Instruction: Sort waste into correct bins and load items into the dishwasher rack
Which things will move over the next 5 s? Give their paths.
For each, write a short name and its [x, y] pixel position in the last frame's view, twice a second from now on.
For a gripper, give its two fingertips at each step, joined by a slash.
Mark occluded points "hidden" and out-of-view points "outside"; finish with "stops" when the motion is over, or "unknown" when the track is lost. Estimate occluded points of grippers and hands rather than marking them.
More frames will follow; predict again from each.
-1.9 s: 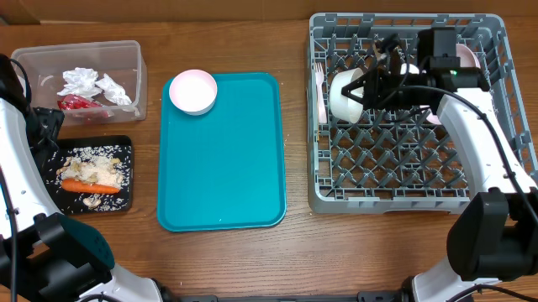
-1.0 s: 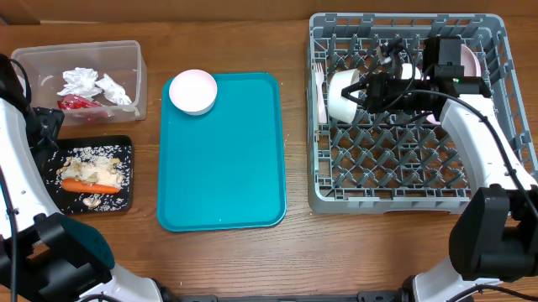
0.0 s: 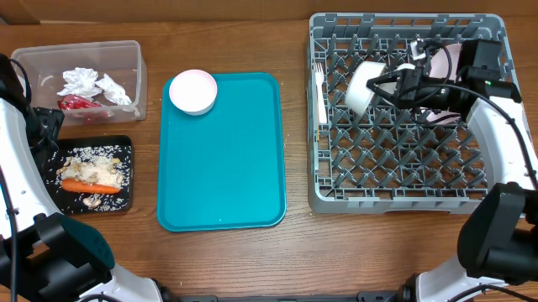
white bowl: [364, 88] [354, 95] [358, 98] [366, 100] [372, 106] [370, 124] [370, 124] hidden [370, 124] stops
robot's right gripper: [366, 84]/[366, 84] [355, 94]/[355, 95] [355, 94]/[355, 94] [362, 104]/[363, 104] [392, 107]/[409, 115] [366, 99]/[399, 111] [274, 67]/[305, 59] [210, 87]/[241, 75] [189, 82]/[222, 72] [197, 89]/[226, 84] [206, 99]/[234, 94]

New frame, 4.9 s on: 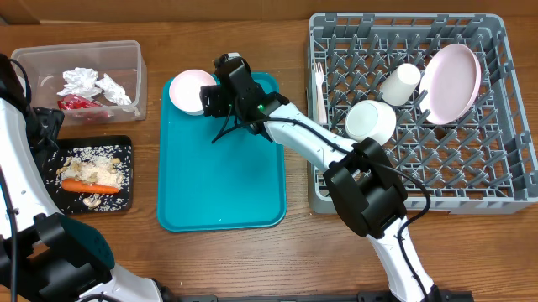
pink bowl: [193, 92] [193, 92] [193, 92] [193, 92] [195, 94] [205, 105] [214, 115] [214, 115] hidden hidden hidden
robot's right gripper: [203, 96]/[232, 91] [219, 117]/[247, 112] [211, 99]/[242, 94] [211, 92]/[239, 89] [206, 95]/[231, 93] [219, 108]/[233, 106] [238, 113]/[252, 111] [214, 108]/[231, 100] [185, 137]/[199, 123] [194, 141]/[208, 128] [202, 145]/[212, 135]

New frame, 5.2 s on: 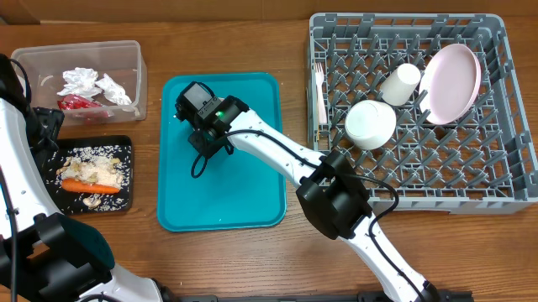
pink bowl: hidden hidden hidden hidden hidden hidden hidden hidden [227, 95] [286, 52] [329, 32]
robot's right gripper: [203, 146]/[213, 136] [205, 146]/[215, 136] [206, 145]/[216, 136] [204, 144]/[213, 136] [204, 144]/[212, 137] [203, 141]/[210, 135] [204, 141]/[211, 136] [207, 139]/[209, 138] [202, 128]/[202, 127] [283, 34]/[283, 34] [350, 11]/[350, 11]

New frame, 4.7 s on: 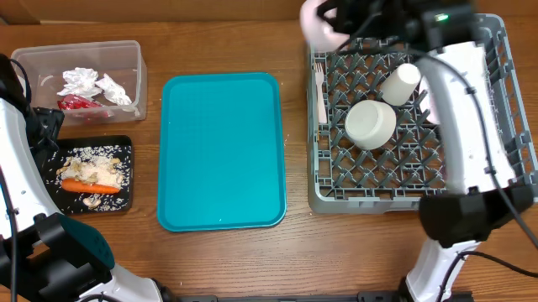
pink bowl: [325, 23] [331, 38] [320, 54] [315, 60] [319, 59] [329, 56] [338, 56] [347, 73] [349, 77] stops
white plastic fork: [320, 92] [320, 92] [320, 92] [320, 92] [320, 92] [320, 92] [322, 86] [323, 79] stops
robot's right gripper: [322, 12]/[322, 12] [341, 25]/[341, 25] [326, 47]/[326, 47] [314, 53]/[314, 53] [327, 48]/[327, 48] [335, 50]/[335, 50] [346, 55]/[346, 55] [370, 62]/[378, 69] [393, 43]/[411, 54] [374, 93]/[392, 98] [377, 146]/[397, 151]

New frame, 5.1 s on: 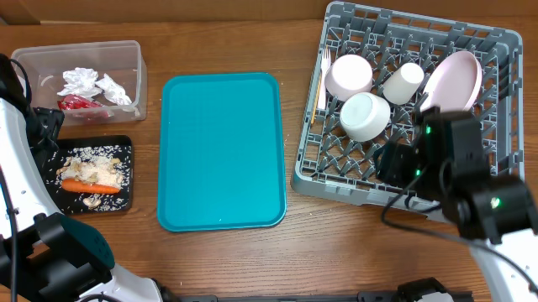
robot's left gripper: [38, 182]/[53, 139] [38, 182]/[53, 139] [38, 182]/[53, 139] [39, 182]/[53, 138] [39, 182]/[53, 138] [39, 182]/[53, 138] [39, 182]/[53, 138] [39, 182]/[53, 138] [39, 182]/[53, 138] [56, 164]/[84, 123] [102, 156]/[143, 131]
robot's right gripper: [372, 157]/[398, 163] [360, 175]/[403, 186] [359, 166]/[401, 178] [360, 158]/[400, 162] [364, 169]/[401, 162] [387, 169]/[429, 165] stops

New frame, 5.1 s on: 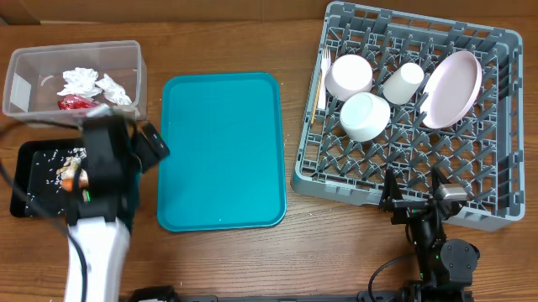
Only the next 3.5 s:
robot's left gripper: [112, 156]/[153, 134] [137, 166]/[180, 160] [142, 171]/[186, 170] [153, 171]/[198, 179] [152, 174]/[198, 182] [140, 178]/[185, 177] stops

